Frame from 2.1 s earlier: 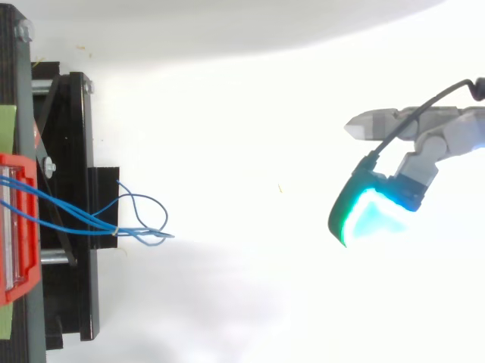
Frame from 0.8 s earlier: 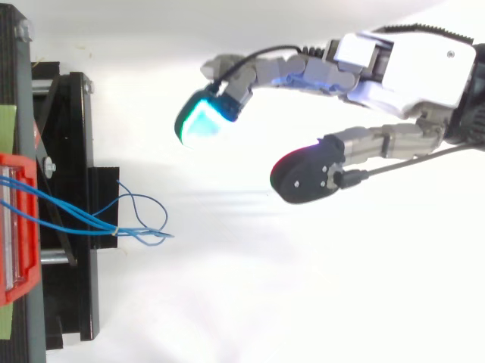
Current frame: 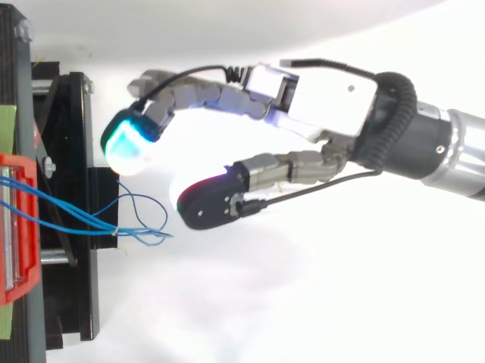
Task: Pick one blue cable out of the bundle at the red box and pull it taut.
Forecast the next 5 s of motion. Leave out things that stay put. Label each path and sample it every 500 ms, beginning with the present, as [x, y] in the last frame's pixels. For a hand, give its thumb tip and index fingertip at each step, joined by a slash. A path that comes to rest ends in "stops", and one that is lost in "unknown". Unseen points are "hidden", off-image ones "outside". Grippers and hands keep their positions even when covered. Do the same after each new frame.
five-fingered robot hand: [175, 206]/[121, 170] [151, 240]/[104, 214] [141, 249]/[102, 227] [127, 259]/[99, 239] [115, 267]/[96, 251] [107, 268]/[89, 260] [103, 268]/[86, 260] [107, 261]/[89, 245] [108, 245]/[93, 233] [108, 244]/[95, 236] [106, 251]/[93, 242]

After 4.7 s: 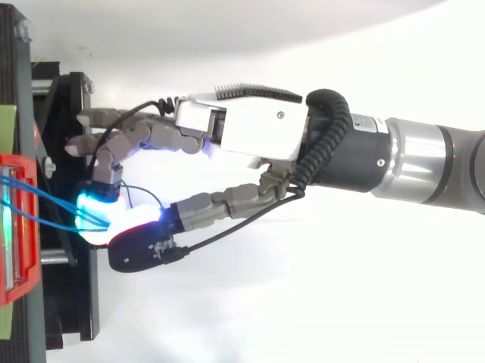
blue cable with yellow tag: [114, 225] [114, 228] [114, 230] [117, 228] [121, 226] [127, 227] [133, 228] [139, 228] [142, 225] [145, 222] [146, 224]
blue cable: [106, 230] [106, 232] [107, 234] [109, 233] [112, 231] [118, 233] [123, 236] [128, 237] [131, 236] [133, 234] [135, 238]
blue cable: [105, 225] [104, 227] [104, 229] [107, 228] [111, 227] [117, 227] [123, 228] [129, 228] [132, 226] [135, 225] [136, 228]
five-fingered robot hand: [108, 245]/[95, 240] [105, 256]/[92, 244] [104, 259]/[92, 249] [105, 258]/[94, 249] [110, 259]/[98, 249] [124, 266]/[109, 251] [139, 274]/[119, 253] [149, 278]/[129, 254] [144, 271]/[135, 252] [139, 263]/[140, 251] [140, 264]/[141, 251]

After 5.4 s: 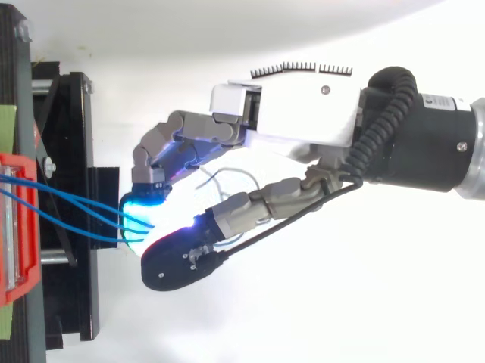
blue cable with yellow tag: [147, 226] [147, 223] [145, 218] [147, 217] [149, 217] [151, 216] [151, 216] [151, 216] stops
blue cable: [136, 240] [135, 240] [133, 234] [135, 236] [137, 238] [138, 239] [138, 241] [135, 245] [130, 251] [125, 256] [124, 257]
blue cable: [136, 231] [136, 226] [135, 219] stops
five-fingered robot hand: [141, 265]/[142, 252] [140, 266]/[142, 251] [136, 262]/[142, 248] [150, 273]/[146, 247] [165, 284]/[151, 247] [162, 281]/[152, 247] [149, 269]/[152, 247] [141, 262]/[149, 247] [138, 258]/[146, 247] [135, 255]/[142, 247] [134, 253]/[141, 247]

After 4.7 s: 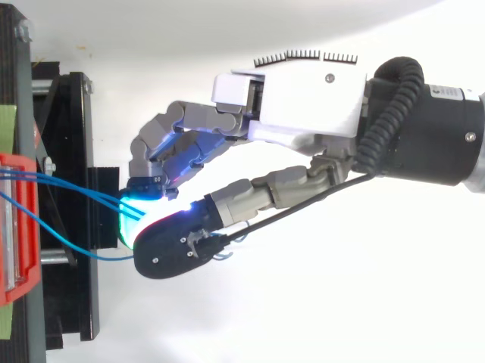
blue cable with yellow tag: [147, 216] [147, 216] [148, 216] [149, 221] [149, 218] [145, 215] [144, 219] [145, 226] [142, 225] [140, 227] [138, 230]
blue cable: [124, 259] [124, 256] [125, 254] [125, 254] [124, 256] [123, 256] [120, 259] [117, 264] [114, 268] [111, 272] [108, 275]
blue cable: [136, 218] [137, 217] [137, 217] [138, 225] [138, 219] [135, 217] [133, 226] [132, 238] stops
five-fingered robot hand: [134, 253]/[140, 247] [134, 253]/[141, 247] [133, 253]/[142, 246] [138, 262]/[142, 249] [156, 280]/[144, 249] [136, 253]/[142, 247] [130, 247]/[141, 248] [137, 261]/[141, 249] [135, 261]/[139, 249] [141, 268]/[139, 250] [147, 275]/[139, 251]

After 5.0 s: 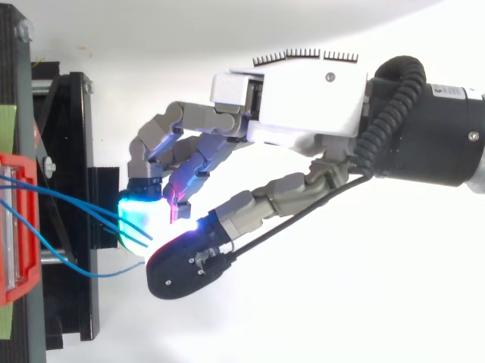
blue cable: [108, 275] [108, 275] [108, 275] [105, 279] [102, 283] stops
five-fingered robot hand: [147, 275]/[139, 251] [141, 267]/[140, 250] [138, 261]/[141, 250] [145, 268]/[145, 252] [152, 274]/[149, 253] [157, 277]/[152, 254] [156, 275]/[151, 253] [155, 275]/[151, 253] [153, 275]/[148, 254] [146, 276]/[140, 258] [139, 263]/[133, 257]

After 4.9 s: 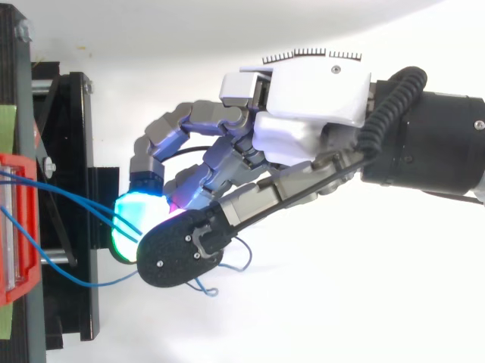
blue cable: [101, 284] [103, 281] [106, 278] [107, 277] [106, 276] [105, 274] stops
blue cable: [133, 239] [133, 241] [133, 242] [134, 240] [133, 238] [133, 238] [123, 258] [114, 270] [110, 271] [110, 270] [102, 271]
five-fingered robot hand: [139, 262]/[133, 256] [140, 265]/[134, 257] [142, 268]/[135, 258] [146, 269]/[134, 253] [136, 245]/[133, 252] [140, 253]/[136, 251] [145, 260]/[138, 250] [143, 257]/[139, 250] [139, 251]/[139, 251] [135, 240]/[139, 249] [128, 216]/[138, 249]

